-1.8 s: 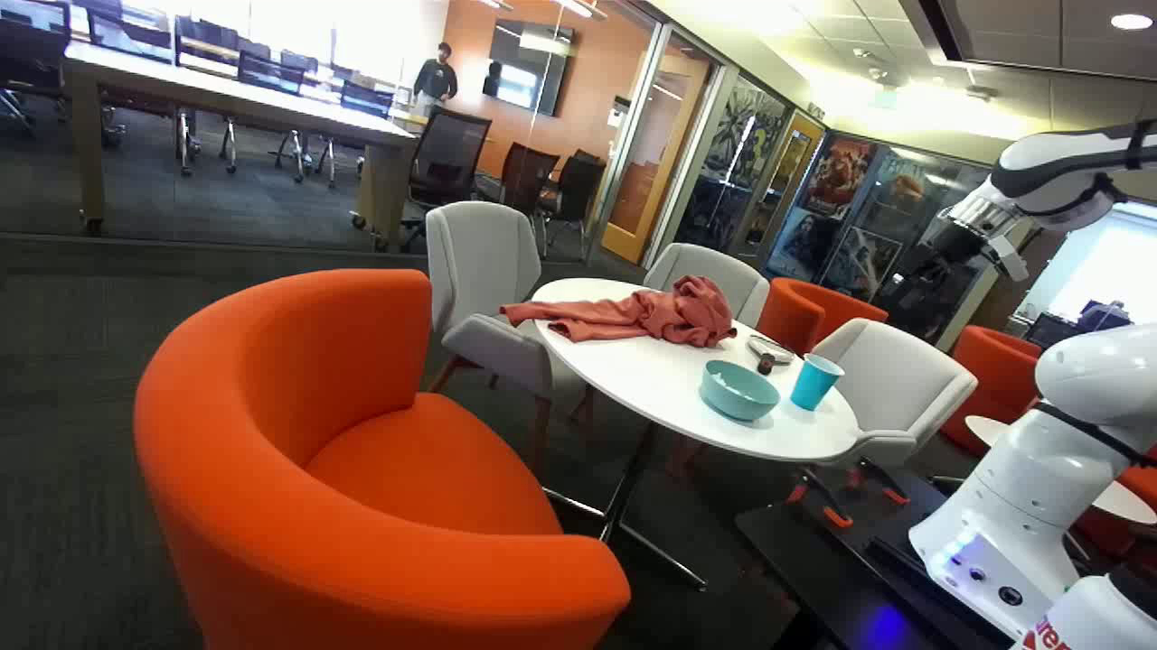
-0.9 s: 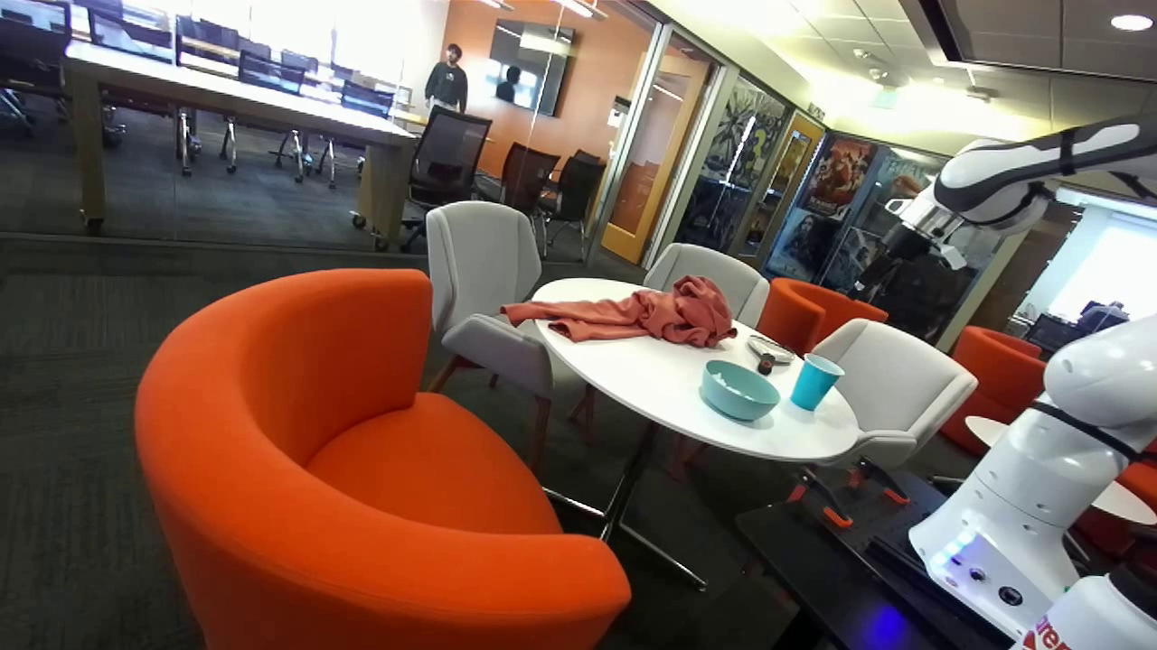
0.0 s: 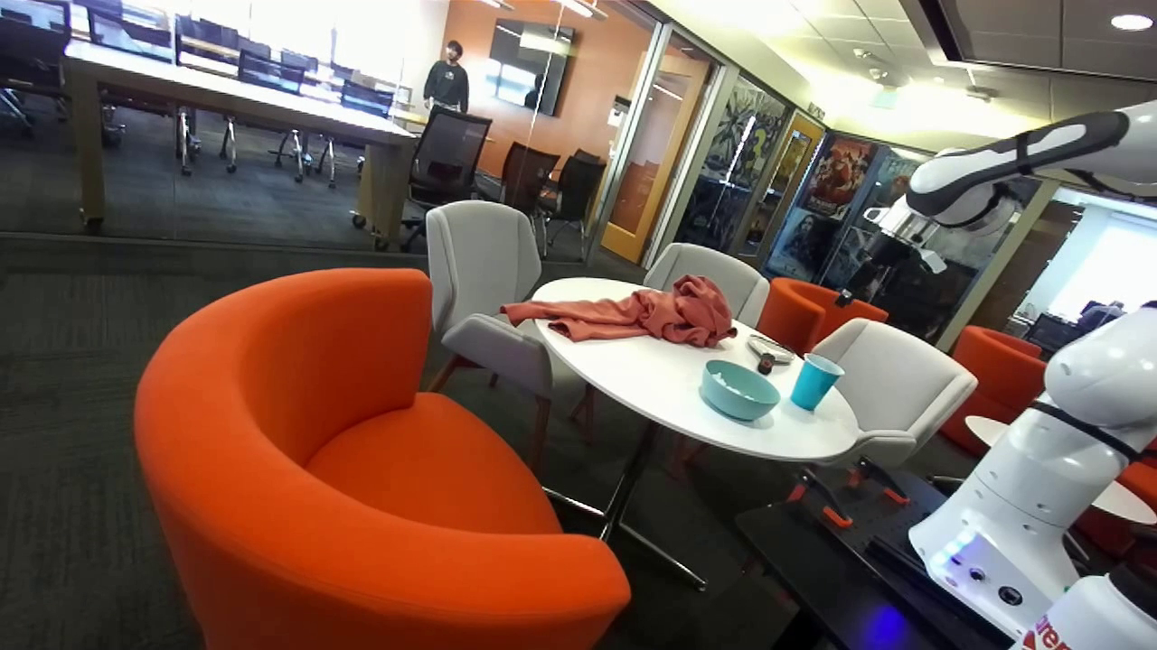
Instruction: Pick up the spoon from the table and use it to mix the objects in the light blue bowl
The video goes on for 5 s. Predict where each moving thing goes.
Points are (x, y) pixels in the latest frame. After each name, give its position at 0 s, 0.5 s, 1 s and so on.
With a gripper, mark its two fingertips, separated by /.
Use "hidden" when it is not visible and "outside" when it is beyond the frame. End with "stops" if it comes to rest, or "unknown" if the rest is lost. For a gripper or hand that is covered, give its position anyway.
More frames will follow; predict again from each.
white plastic spoon: (738, 363) (738, 363) (738, 363) (738, 363) (738, 363) (738, 363) (738, 363) (738, 363) (738, 363) (735, 356) (727, 329)
gripper: (843, 302)/(837, 306) (807, 314)/(806, 323) (779, 329)/(779, 341) (774, 327)/(774, 339) (742, 341)/(744, 357) (735, 356)/(737, 369) (728, 361)/(731, 373) (722, 365)/(725, 375) (721, 370)/(722, 372) (723, 359)/(723, 360) (721, 324)/(721, 325)

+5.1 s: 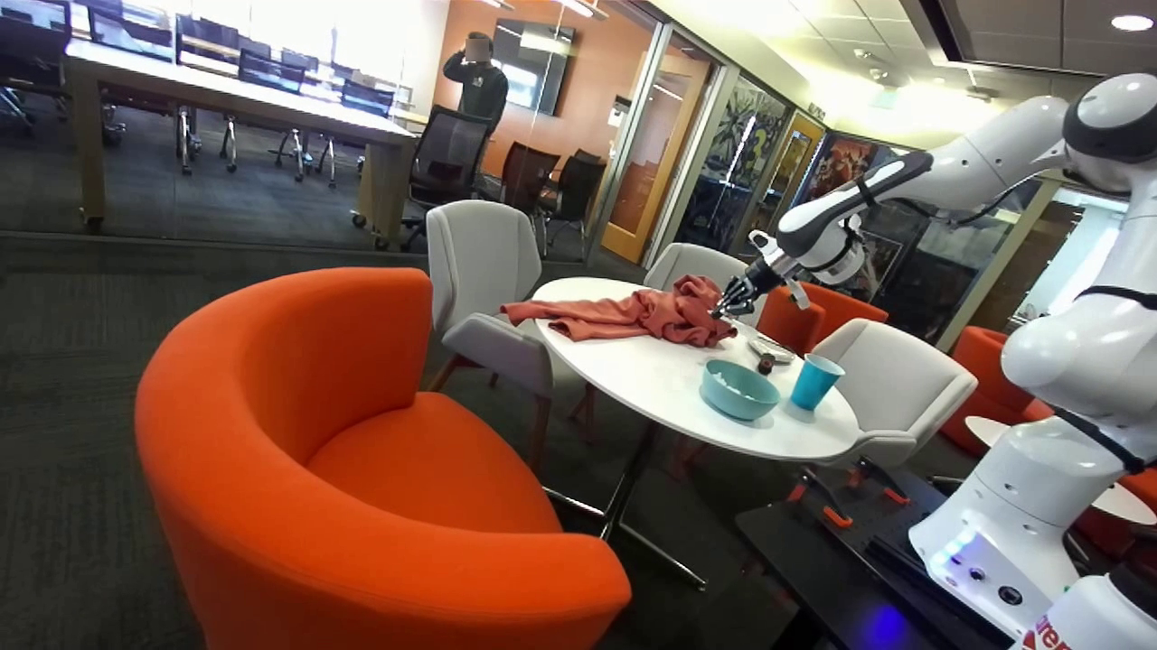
white plastic spoon: (725, 321) (717, 313) (714, 300) (730, 313) (745, 327) (752, 338) (743, 346) (733, 353) (734, 363) (738, 380) (743, 386)
gripper: (714, 316)/(714, 317) (706, 309)/(707, 310) (702, 290)/(703, 291) (734, 282)/(735, 283) (758, 293)/(760, 294) (749, 327)/(751, 328) (744, 336)/(746, 337) (734, 344)/(736, 345) (740, 351)/(741, 352) (745, 376)/(747, 377) (749, 382)/(750, 383)

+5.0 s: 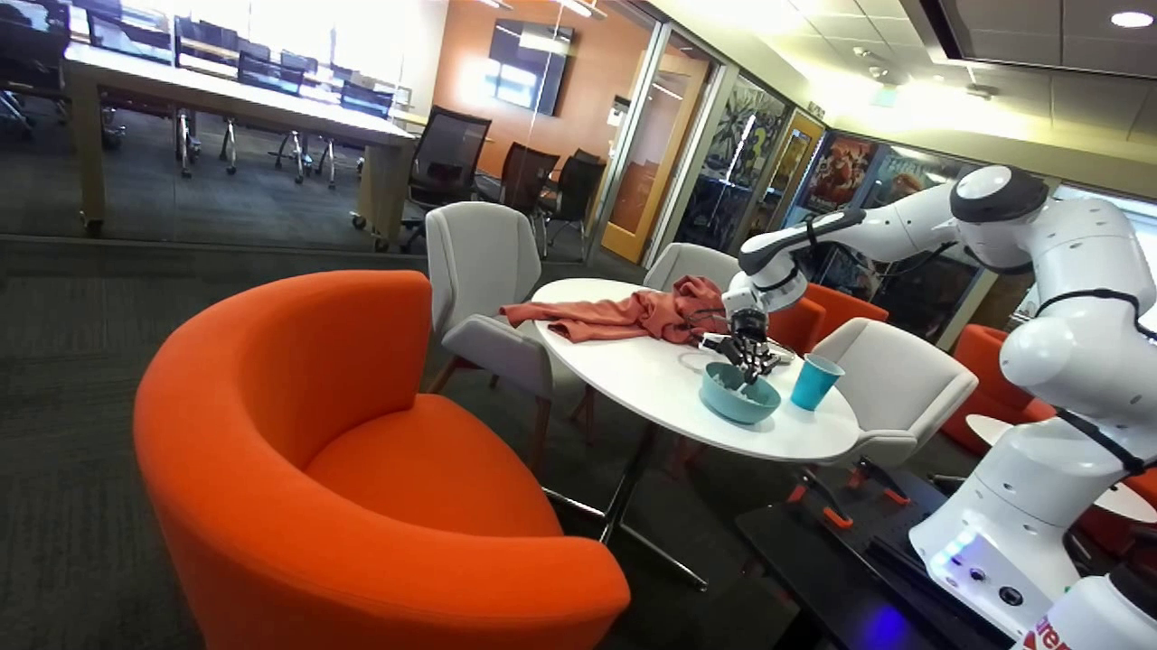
white plastic spoon: (743, 386) (747, 377) (729, 374) (731, 376) (742, 377) (746, 382) (738, 388) (725, 383) (730, 381) (739, 383) (736, 348)
gripper: (749, 382)/(750, 383) (754, 371)/(756, 371) (733, 368)/(734, 369) (731, 368)/(733, 369) (756, 365)/(758, 366) (753, 372)/(755, 373) (741, 382)/(743, 382) (725, 376)/(726, 377) (730, 371)/(732, 372) (739, 371)/(741, 372) (726, 337)/(728, 338)

